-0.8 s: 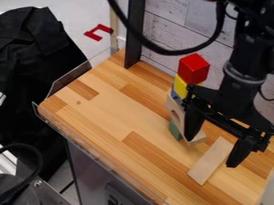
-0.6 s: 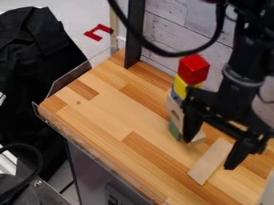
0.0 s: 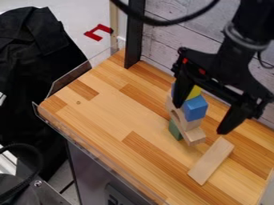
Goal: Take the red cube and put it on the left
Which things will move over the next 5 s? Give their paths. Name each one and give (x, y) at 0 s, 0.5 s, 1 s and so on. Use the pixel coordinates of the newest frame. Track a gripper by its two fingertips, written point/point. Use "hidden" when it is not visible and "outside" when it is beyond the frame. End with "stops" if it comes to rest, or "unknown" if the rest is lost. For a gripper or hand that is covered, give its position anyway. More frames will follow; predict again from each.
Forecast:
red cube: (194, 69) (194, 69) (194, 69) (194, 69) (194, 69) (194, 69) (194, 69) (194, 69) (194, 69) (196, 71) (203, 43)
black robot gripper: (177, 107)/(222, 133) (176, 72)/(221, 95) (167, 46)/(209, 69) (159, 28)/(198, 49) (161, 41)/(194, 59) (161, 44)/(193, 65) (163, 49)/(195, 69) (167, 56)/(198, 75) (171, 66)/(202, 87) (177, 72)/(202, 87) (185, 47)/(211, 59)

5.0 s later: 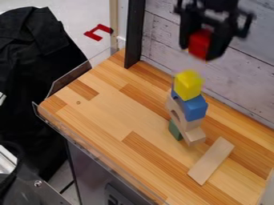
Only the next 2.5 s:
red cube: (203, 43) (160, 48) (116, 52) (97, 65) (95, 81) (96, 88)
black robot gripper: (185, 47)/(211, 59) (143, 52)/(168, 62) (102, 57)/(126, 65) (84, 71)/(106, 77) (83, 87)/(104, 91) (85, 94)/(105, 98)

